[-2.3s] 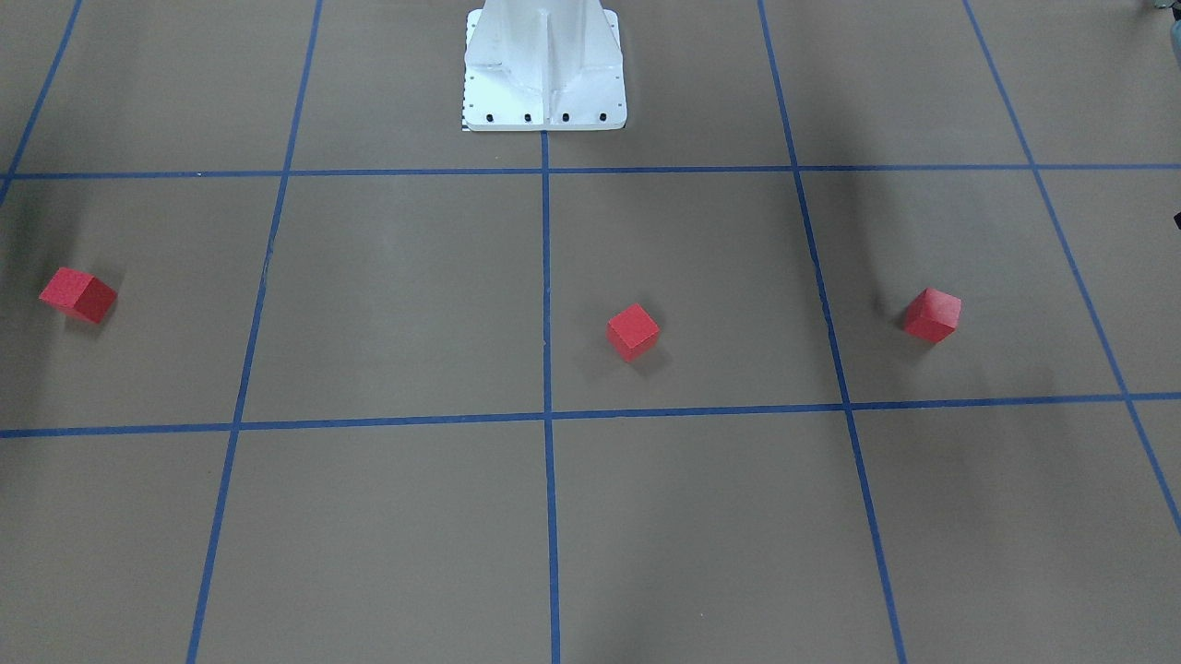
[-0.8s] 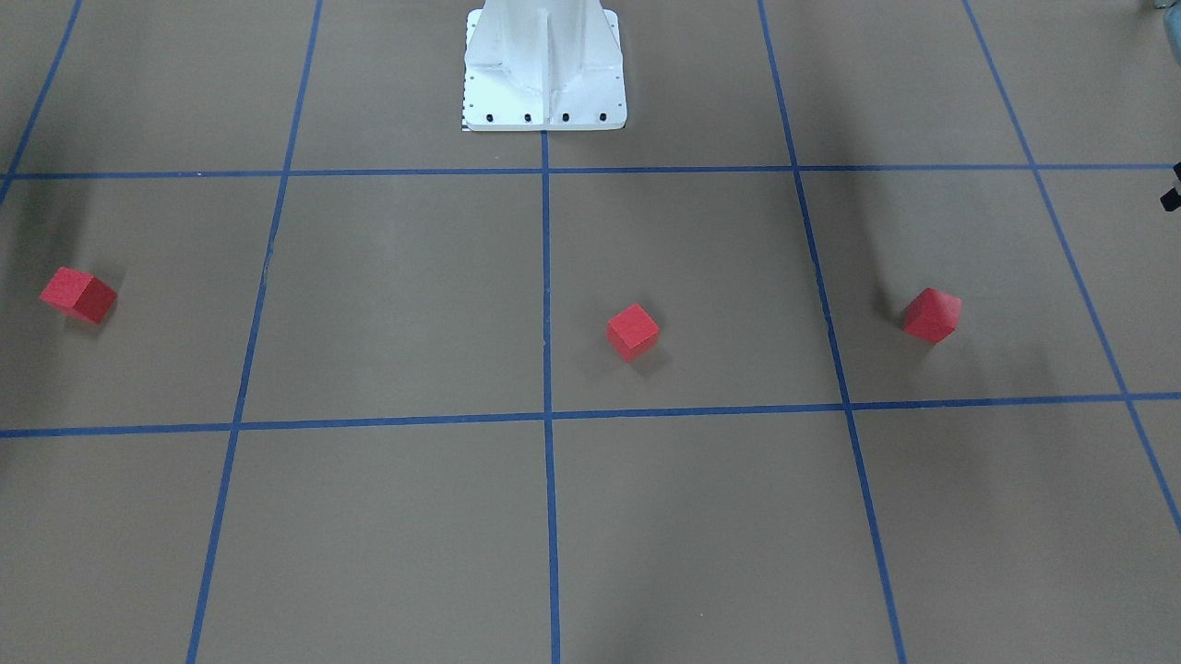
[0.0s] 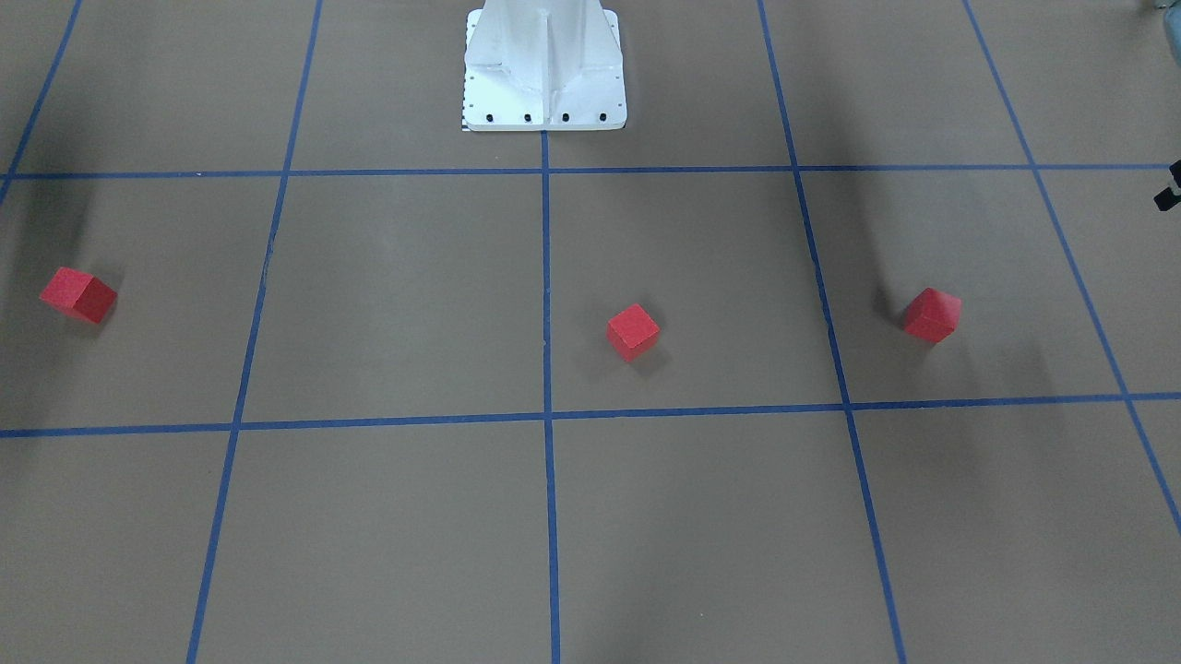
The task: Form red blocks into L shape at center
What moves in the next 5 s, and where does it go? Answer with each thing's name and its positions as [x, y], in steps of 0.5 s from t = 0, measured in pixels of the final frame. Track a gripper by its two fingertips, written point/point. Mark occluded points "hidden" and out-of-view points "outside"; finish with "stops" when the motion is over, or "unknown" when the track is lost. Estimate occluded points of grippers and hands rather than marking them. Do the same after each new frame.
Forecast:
red cube block: [77, 295] [77, 295] [77, 295] [77, 295] [77, 295] [79, 296] [107, 300] [230, 308] [339, 310] [436, 308] [528, 306]
robot's right gripper: outside [36, 277]/outside [91, 279]/[33, 265] [105, 283]/[46, 269] [112, 291]/[53, 277] [109, 296]/[55, 282] [106, 296]/[71, 288] [206, 312]/[174, 303] [392, 303]/[358, 294] [505, 306]/[468, 299] [546, 304]/[510, 299]

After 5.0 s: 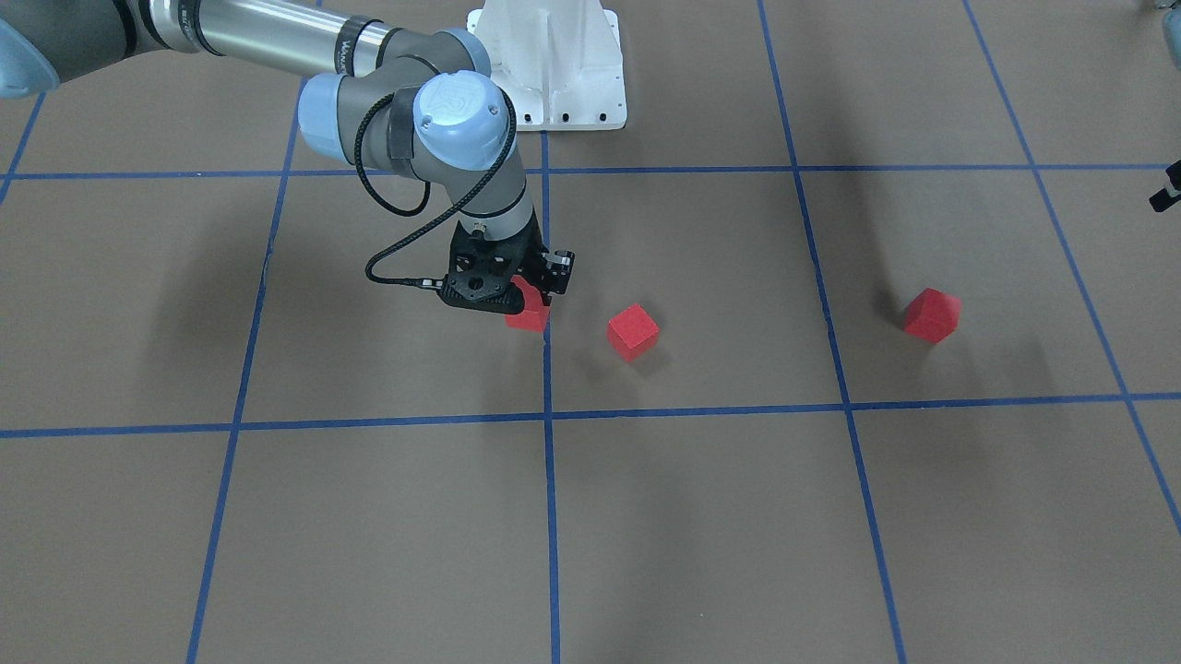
robot's left gripper: outside/[1157, 209] outside/[1157, 209] outside/[1154, 207] outside/[1154, 207] outside/[1154, 207] outside/[1154, 207] [1172, 222]/[1119, 221] [1008, 242]/[961, 252] [827, 252]/[768, 266] [696, 273]/[636, 292] [662, 289]/[608, 316]
robot's right gripper: [546, 304]/[509, 299] [559, 300]/[523, 298] [561, 297]/[525, 296] [562, 297]/[526, 296] [566, 297]/[530, 297] [579, 293]/[519, 295] [553, 294]/[487, 294] [379, 302]/[309, 298] [201, 318]/[126, 321] [165, 318]/[88, 323] [163, 319]/[86, 324]

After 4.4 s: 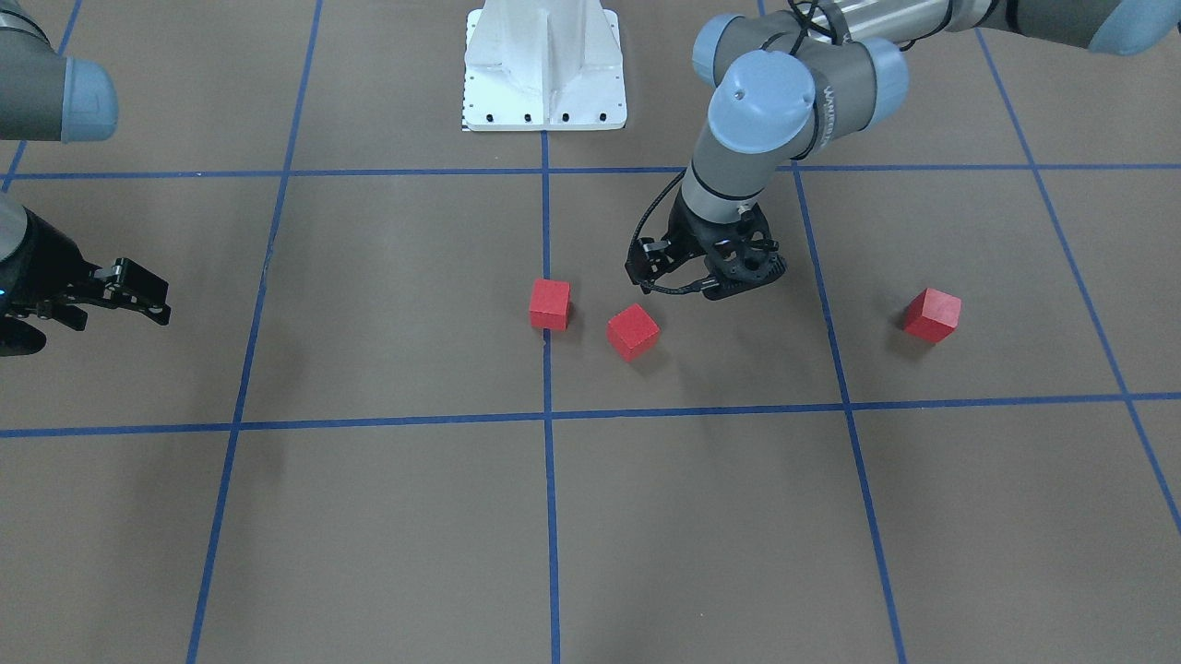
red cube block: [633, 332] [633, 332] [633, 332] [633, 332] [633, 332] [633, 332] [618, 338] [585, 352] [551, 361] [534, 362] [539, 356]
robot's left gripper: [708, 271]/[647, 288] [665, 285]/[609, 311] [654, 303]/[604, 334] [658, 315]/[608, 346] [657, 315]/[608, 347] [658, 324]/[612, 354] [639, 333]/[609, 351] [602, 353]/[563, 361] [568, 371]/[527, 378] [551, 372]/[511, 375] [559, 363]/[520, 365]

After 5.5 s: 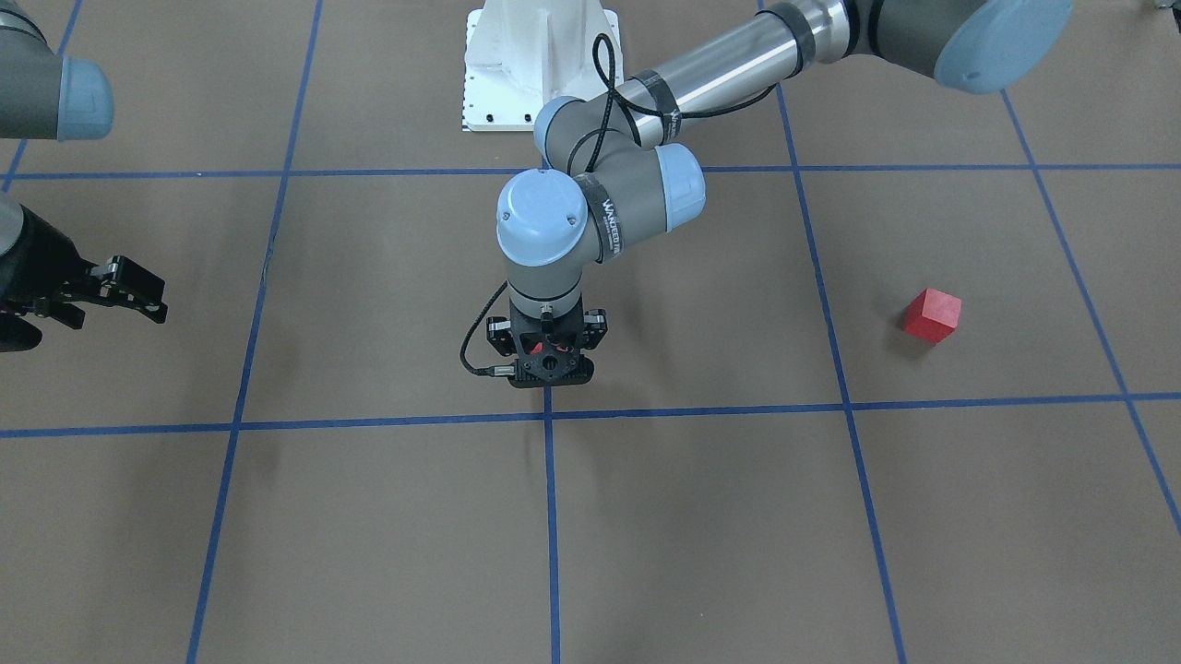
red cube block: [544, 349] [552, 341] [559, 333] [552, 328] stops
robot's left gripper: [566, 359]/[528, 361] [570, 353]/[532, 354] [577, 345]/[540, 347] [570, 338]/[534, 339] [565, 333]/[528, 333] [567, 333]/[530, 333] [569, 333]/[530, 333] [584, 322]/[519, 323] [711, 287]/[647, 286] [897, 284]/[828, 276] [994, 309]/[925, 288]

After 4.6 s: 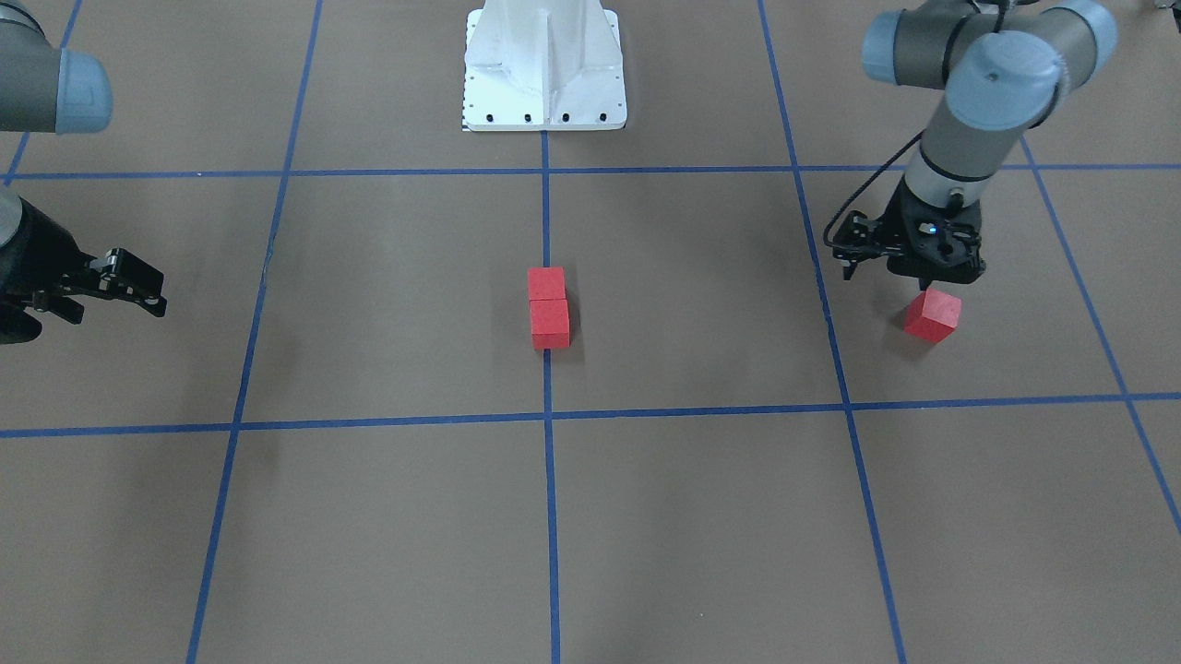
red cube block: [932, 315] [932, 315] [932, 315] [932, 316] [931, 316] [930, 317] [923, 310] [914, 303] [881, 286] [789, 296] [696, 307]
robot's left gripper: [916, 288]/[846, 277] [995, 310]/[926, 289] [981, 326]/[916, 307] [979, 331]/[915, 312] [978, 333]/[914, 314] [972, 337]/[909, 319] [957, 340]/[912, 327] [933, 324]/[898, 312] [908, 304]/[873, 306] [822, 285]/[799, 306] [716, 291]/[702, 320]

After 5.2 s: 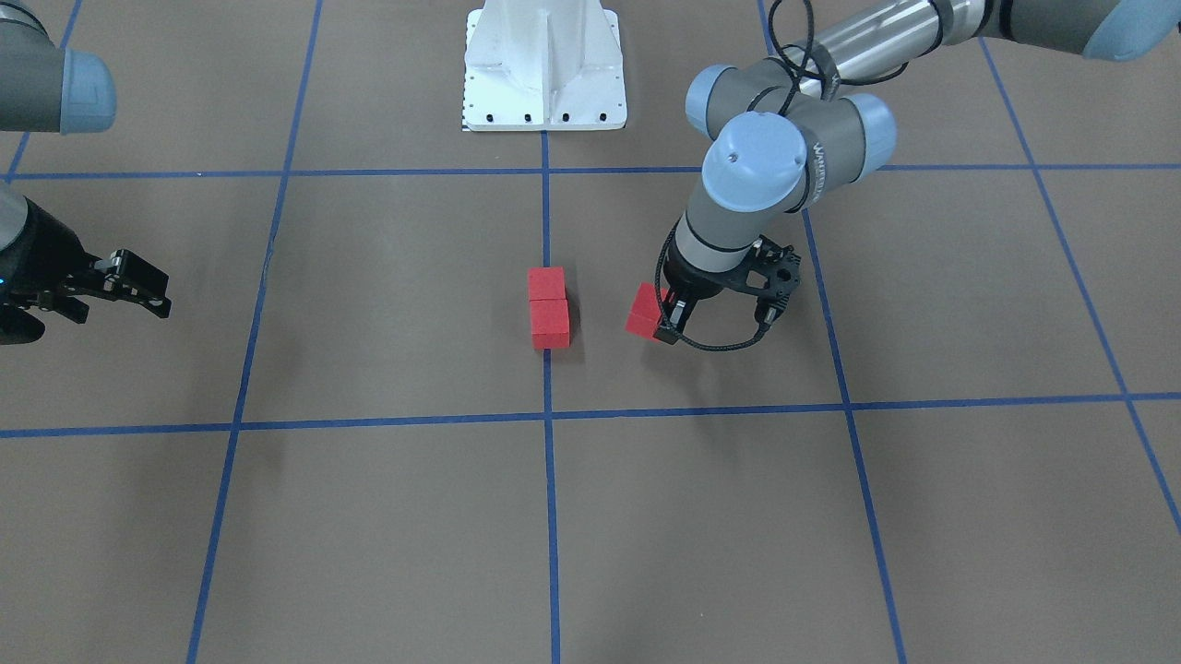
red cube block: [650, 312] [627, 325] [611, 327] [599, 323] [588, 319] stops
robot's left gripper: [676, 305]/[663, 336] [644, 317]/[642, 352] [623, 307]/[625, 342] [610, 301]/[613, 336] [607, 302]/[609, 336] stops

